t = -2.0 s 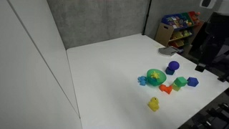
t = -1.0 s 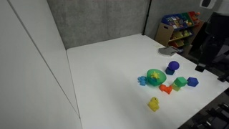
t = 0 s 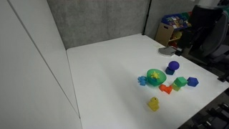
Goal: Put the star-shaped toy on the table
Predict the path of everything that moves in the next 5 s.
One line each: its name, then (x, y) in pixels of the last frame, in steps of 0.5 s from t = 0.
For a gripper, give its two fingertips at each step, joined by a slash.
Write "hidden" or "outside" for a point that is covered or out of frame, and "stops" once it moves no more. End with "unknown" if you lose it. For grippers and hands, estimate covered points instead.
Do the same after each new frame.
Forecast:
gripper: (188, 48)/(179, 55) (177, 48)/(168, 53) (172, 55)/(162, 59) (169, 62)/(160, 64) (169, 63)/(159, 65) (166, 67)/(157, 69) (162, 69)/(153, 72) (160, 71)/(152, 74) (159, 72)/(151, 75) (156, 74)/(151, 76) (154, 73)/(151, 74)

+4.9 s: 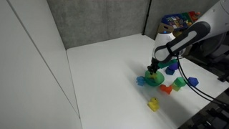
yellow star toy: (153, 76) (153, 71) (156, 65) (160, 67) (159, 76) (158, 85) (157, 89) stops
green bowl: (155, 78) (152, 76) (153, 70) stops
dark teal block: (151, 81) (150, 78) (150, 73) (150, 70) stops
gripper: (155, 73)/(151, 75) (154, 68)/(151, 69) (158, 62)/(155, 63) (161, 64)/(158, 65) (161, 73)/(158, 74) (164, 73)/(156, 77) (168, 67)/(159, 70) (175, 59)/(165, 62) (181, 50)/(170, 52) (187, 43)/(176, 45) (194, 38)/(183, 40)

